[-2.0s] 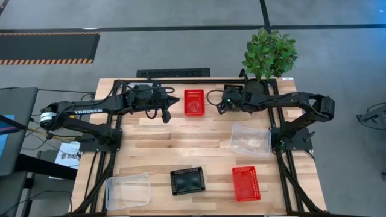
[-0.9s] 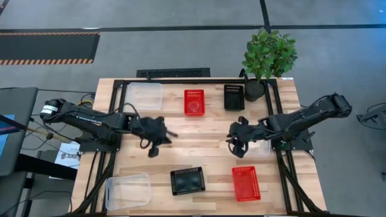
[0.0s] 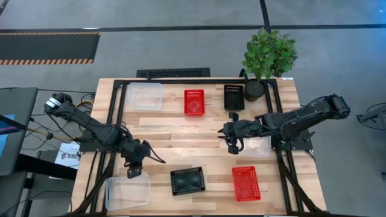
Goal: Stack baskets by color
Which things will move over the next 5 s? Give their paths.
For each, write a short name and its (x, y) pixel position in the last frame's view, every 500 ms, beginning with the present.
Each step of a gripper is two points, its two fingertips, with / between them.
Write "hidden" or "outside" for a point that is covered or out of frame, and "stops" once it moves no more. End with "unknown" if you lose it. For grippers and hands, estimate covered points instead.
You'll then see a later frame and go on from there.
clear plastic container: (128, 191) (128, 191) (128, 191) (128, 191) (135, 184) (149, 169) (158, 151) (162, 138) (170, 122) (175, 104) (177, 91)
robot's left gripper: (142, 166)/(142, 169) (136, 167)/(137, 176) (138, 172)/(139, 181) (139, 172)/(138, 179) (138, 176)/(138, 176) (156, 152)/(156, 152) (155, 137)/(155, 137) (161, 126)/(161, 126) (165, 110)/(165, 110) (167, 94)/(167, 94) (169, 79)/(169, 79)
robot's right gripper: (217, 136)/(218, 131) (217, 136)/(218, 131) (217, 136)/(218, 131) (217, 136)/(218, 131) (217, 136)/(217, 131) (217, 136)/(217, 131) (216, 136)/(217, 130) (212, 132)/(212, 127) (201, 117)/(202, 113) (190, 104)/(193, 100) (185, 92)/(190, 89)

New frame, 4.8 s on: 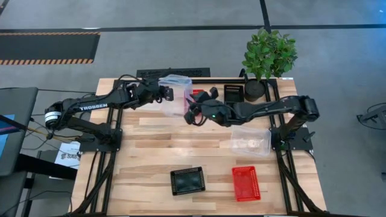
clear plastic container: (176, 95) (178, 86) (179, 82) (182, 85) (185, 94) (187, 104) (189, 107) (183, 104) (151, 79) (147, 81) (146, 82)
robot's left gripper: (168, 87)/(168, 87) (169, 75)/(169, 75) (169, 79)/(169, 79) (169, 83)/(175, 87) (163, 85)/(169, 93) (167, 87)/(173, 96) (172, 91)/(174, 94) (171, 90)/(171, 90) (135, 68)/(135, 68) (124, 76)/(124, 76) (128, 77)/(128, 77)
robot's right gripper: (186, 98)/(190, 95) (191, 86)/(195, 83) (193, 81)/(193, 81) (195, 81)/(195, 81) (195, 86)/(195, 86) (193, 92)/(193, 92) (194, 97)/(194, 97) (189, 98)/(191, 93) (214, 93)/(220, 83) (227, 110)/(232, 102) (230, 114)/(235, 106)

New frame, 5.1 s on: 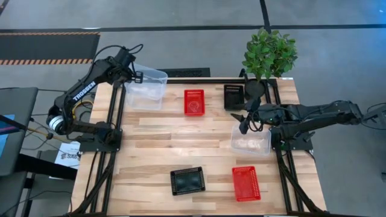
clear plastic container: (145, 82) (145, 84) (146, 88) (145, 90) (144, 93) (144, 93) (144, 93) (144, 93) (145, 93) (146, 93) (150, 95)
robot's left gripper: (128, 77)/(128, 77) (127, 78)/(127, 78) (128, 81)/(129, 81) (128, 81)/(129, 81) (125, 79)/(132, 80) (123, 71)/(130, 74) (125, 76)/(131, 80) (127, 78)/(129, 79) (129, 76)/(129, 76) (132, 77)/(132, 77) (139, 78)/(139, 78)

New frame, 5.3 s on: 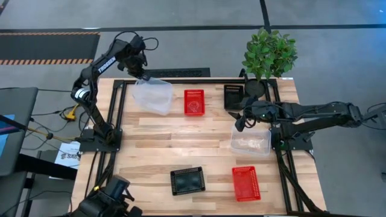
robot's left gripper: (141, 79)/(141, 79) (141, 83)/(141, 83) (134, 82)/(134, 82) (130, 83)/(135, 84) (130, 73)/(139, 77) (161, 87)/(165, 95) (173, 122)/(171, 134) (176, 131)/(174, 142) (178, 132)/(175, 144) stops
robot's right gripper: (228, 112)/(232, 105) (228, 112)/(232, 104) (227, 113)/(232, 105) (227, 115)/(231, 107) (226, 114)/(230, 106) (224, 119)/(226, 111) (225, 153)/(226, 144) (239, 177)/(239, 168) (242, 173)/(242, 166) (241, 172)/(241, 165) (240, 175)/(240, 168)

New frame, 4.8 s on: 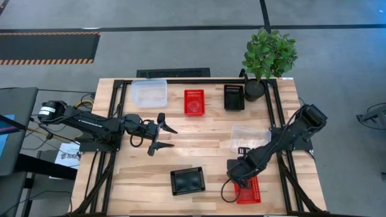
red plastic basket: (247, 186) (242, 185) (237, 183) (230, 176) (219, 149) (207, 121) (197, 99) (196, 98) (198, 99) (199, 103) (198, 106)
robot's right gripper: (241, 173)/(241, 166) (241, 173)/(241, 169) (239, 172)/(239, 171) (227, 160)/(226, 159) (209, 128)/(209, 128) (199, 95)/(199, 95) (195, 87)/(195, 87) (194, 86)/(194, 85) (196, 89)/(196, 89) (196, 89)/(196, 89) (196, 93)/(196, 90)

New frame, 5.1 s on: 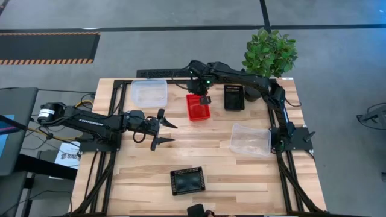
robot's left gripper: (178, 129)/(176, 140) (177, 129)/(175, 140) (177, 128)/(175, 139) (177, 127)/(176, 138) (177, 127)/(175, 138) (177, 127)/(175, 138) (177, 127)/(175, 138) (177, 128)/(175, 138) (177, 132)/(174, 142) (181, 154)/(179, 165) (192, 169)/(190, 181)
robot's right gripper: (195, 94)/(195, 91) (203, 108)/(203, 106) (202, 123)/(202, 123) (195, 115)/(195, 115) (198, 123)/(198, 123) (195, 116)/(195, 115) (194, 114)/(194, 114) (214, 133)/(214, 133) (233, 145)/(233, 145) (233, 149)/(233, 149) (240, 164)/(240, 164)

